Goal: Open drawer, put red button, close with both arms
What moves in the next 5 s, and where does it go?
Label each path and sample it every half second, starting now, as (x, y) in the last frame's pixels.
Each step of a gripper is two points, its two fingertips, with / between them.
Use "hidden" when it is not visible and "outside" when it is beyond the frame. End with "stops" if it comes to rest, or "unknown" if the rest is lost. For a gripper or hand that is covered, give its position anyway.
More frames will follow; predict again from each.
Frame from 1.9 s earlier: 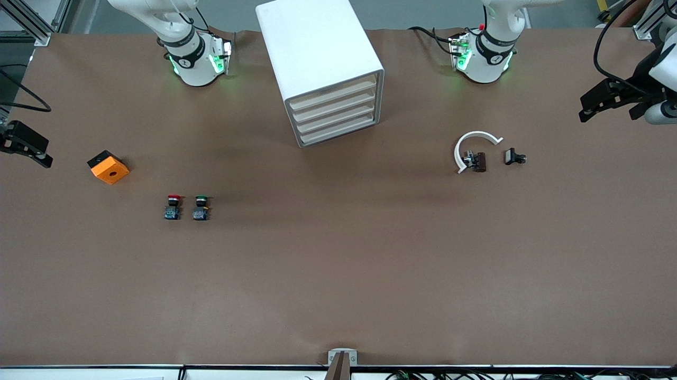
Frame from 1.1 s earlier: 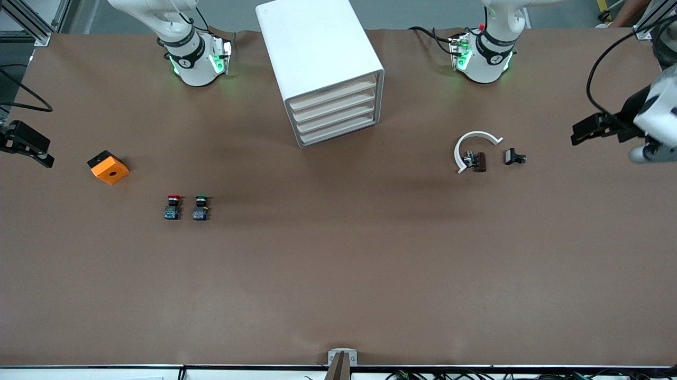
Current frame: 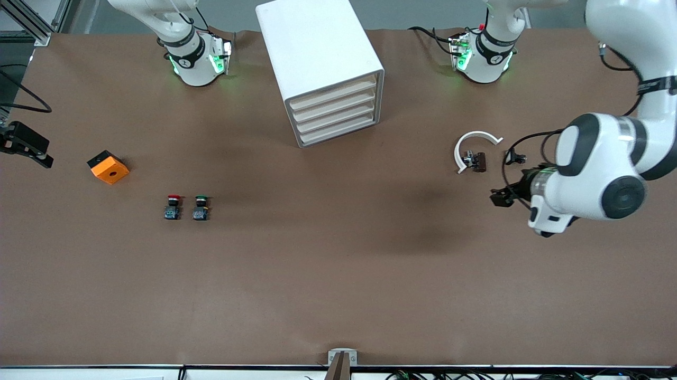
white drawer: (326, 76) (326, 76) (326, 76) (326, 76) (326, 76) (326, 76) (326, 76) (330, 86) (337, 103) (346, 126) (347, 129)
robot's left gripper: (495, 192)/(523, 173) (456, 191)/(472, 164) (421, 182)/(428, 153) (390, 166)/(390, 140) (366, 148)/(361, 125) (353, 126)/(349, 109) (342, 113)/(340, 102) (339, 106)/(338, 102) (349, 126)/(348, 123) (362, 152)/(361, 149) (371, 171)/(369, 156)
robot's right gripper: outside/(50, 164) outside/(50, 164) (35, 183)/(82, 177) (70, 201)/(110, 195) (94, 215)/(130, 210) (112, 217)/(144, 213) (125, 217)/(156, 213) (138, 217)/(167, 213) (146, 219)/(175, 214) (153, 214)/(181, 212) (162, 212)/(179, 211)

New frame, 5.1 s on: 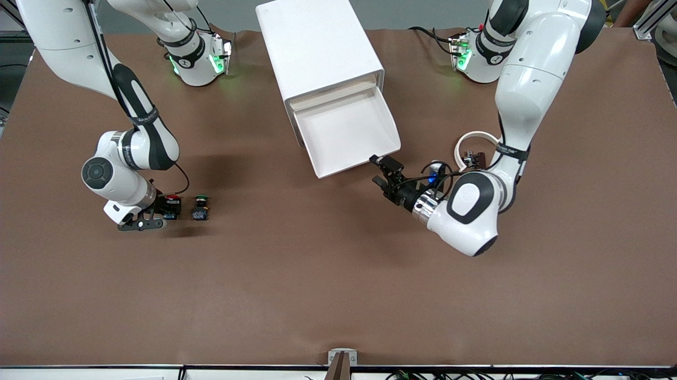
red push button: (172, 207) (171, 203) (173, 180) (239, 142) (303, 113) (335, 134) (351, 135) (354, 137) (357, 139) (352, 136) (348, 133)
robot's left gripper: (373, 176)/(370, 158) (419, 213)/(417, 187) (468, 219)/(466, 184) (503, 217)/(503, 179) (507, 204)/(522, 170) (481, 185)/(508, 160) (457, 190)/(484, 170) (441, 192)/(468, 176) (421, 193)/(448, 178) (409, 193)/(435, 179) (380, 197)/(405, 183)
robot's right gripper: (164, 213)/(177, 211) (163, 209)/(175, 208) (164, 186)/(178, 186) (202, 146)/(216, 150) (288, 108)/(299, 117) (321, 129)/(329, 140) (337, 129)/(344, 139) (340, 130)/(347, 141) (340, 128)/(349, 142) (336, 121)/(353, 147) (293, 111)/(313, 141)

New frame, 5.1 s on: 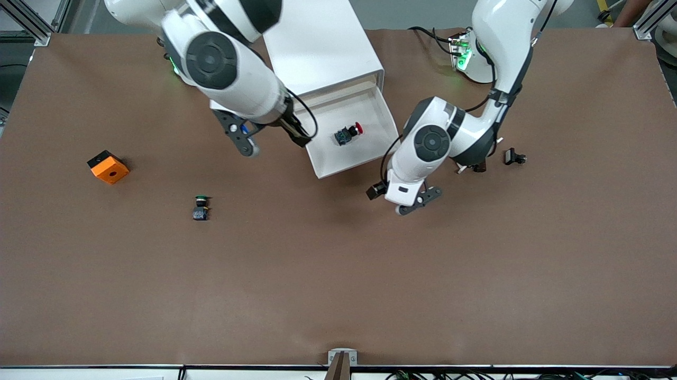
red push button: (348, 133) (347, 132) (340, 115) hidden hidden hidden hidden hidden hidden hidden hidden
white drawer: (347, 130) (346, 128) (338, 111) (328, 82) (326, 76) stops
robot's left gripper: (375, 195)/(399, 182) (359, 182)/(383, 168) (345, 157)/(370, 143) (329, 130)/(352, 116) (328, 128)/(351, 113) (363, 183)/(384, 163) (424, 228)/(446, 206) (520, 237)/(544, 214) (579, 199)/(611, 179) (616, 151)/(661, 138) (620, 111)/(668, 105)
robot's right gripper: (284, 106)/(305, 136) (190, 111)/(221, 134) (116, 146)/(149, 156) (100, 178)/(134, 180) (96, 177)/(132, 174) (81, 179)/(120, 175) (69, 175)/(109, 171) (71, 173)/(112, 168) (70, 164)/(111, 159) (61, 146)/(104, 142) (53, 140)/(96, 137)

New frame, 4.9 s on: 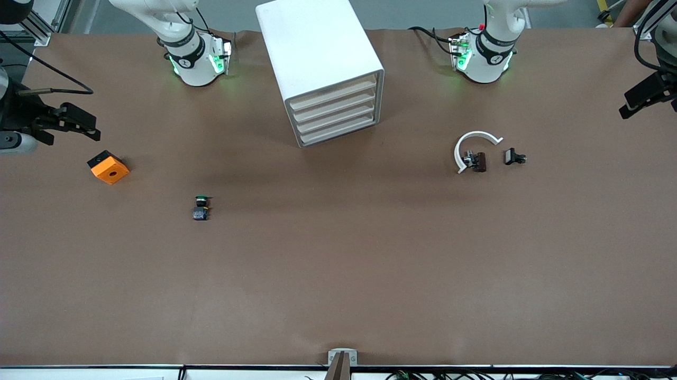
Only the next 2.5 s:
robot's left gripper: (623, 116)/(671, 109) (609, 107)/(655, 102) (605, 108)/(650, 104) (614, 107)/(660, 104) (612, 106)/(659, 105) (591, 106)/(637, 107)
robot's right gripper: (56, 141)/(98, 137) (44, 140)/(89, 138) (38, 141)/(84, 139) stops

